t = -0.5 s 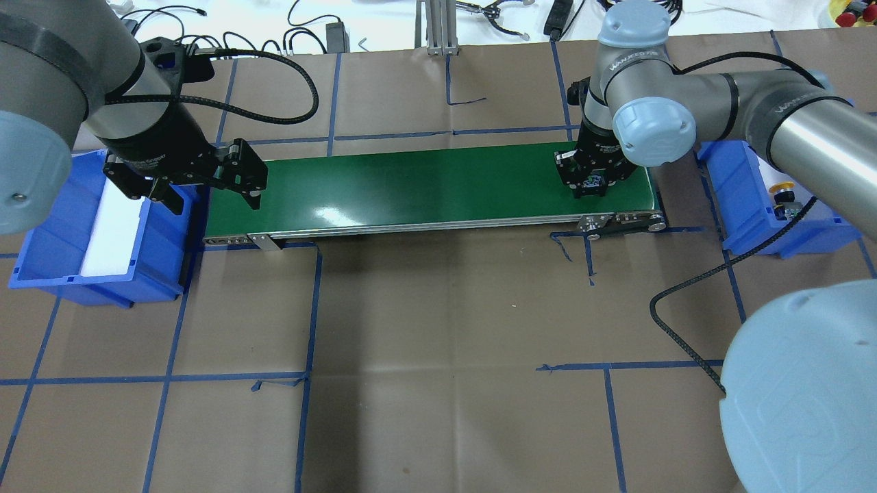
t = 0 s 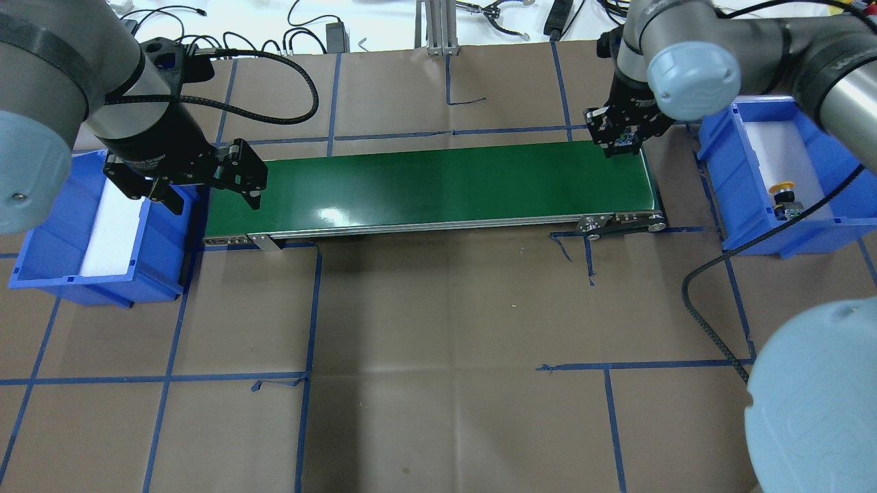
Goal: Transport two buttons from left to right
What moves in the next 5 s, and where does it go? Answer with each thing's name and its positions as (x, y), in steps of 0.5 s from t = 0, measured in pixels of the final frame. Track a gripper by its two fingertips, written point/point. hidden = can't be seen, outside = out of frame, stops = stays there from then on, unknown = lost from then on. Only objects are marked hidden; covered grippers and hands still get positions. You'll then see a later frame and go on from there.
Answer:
red-capped push button: (622, 136) (706, 118) (791, 101) (796, 118) (785, 141) (777, 144) (770, 147) stops
robot's right gripper: (612, 153)/(635, 150) (726, 105)/(752, 101) (794, 117)/(819, 113) (798, 143)/(821, 140) (780, 160)/(802, 158) (771, 165)/(792, 163) (762, 164)/(784, 163) (749, 150)/(795, 148) (774, 122)/(826, 118) (773, 85)/(839, 87) (651, 102)/(728, 98)

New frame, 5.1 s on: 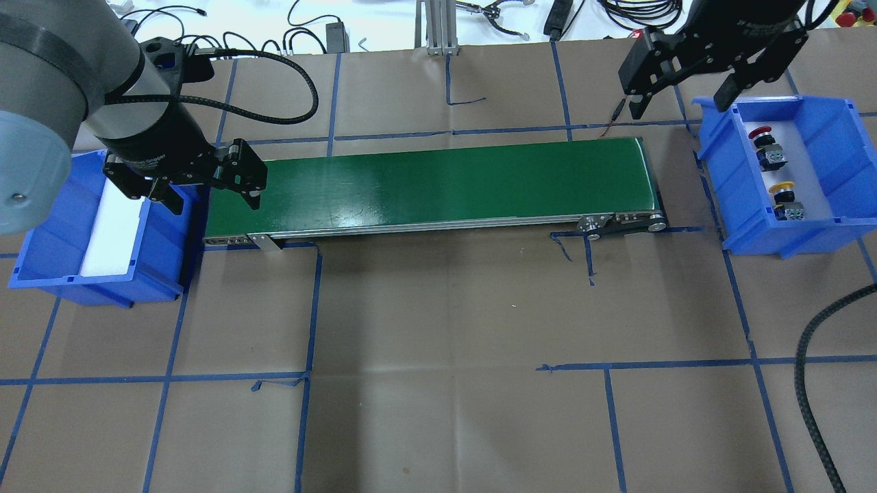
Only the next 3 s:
robot's right gripper: (635, 117)/(713, 110) (613, 189)/(685, 181) (610, 193)/(683, 186) stops

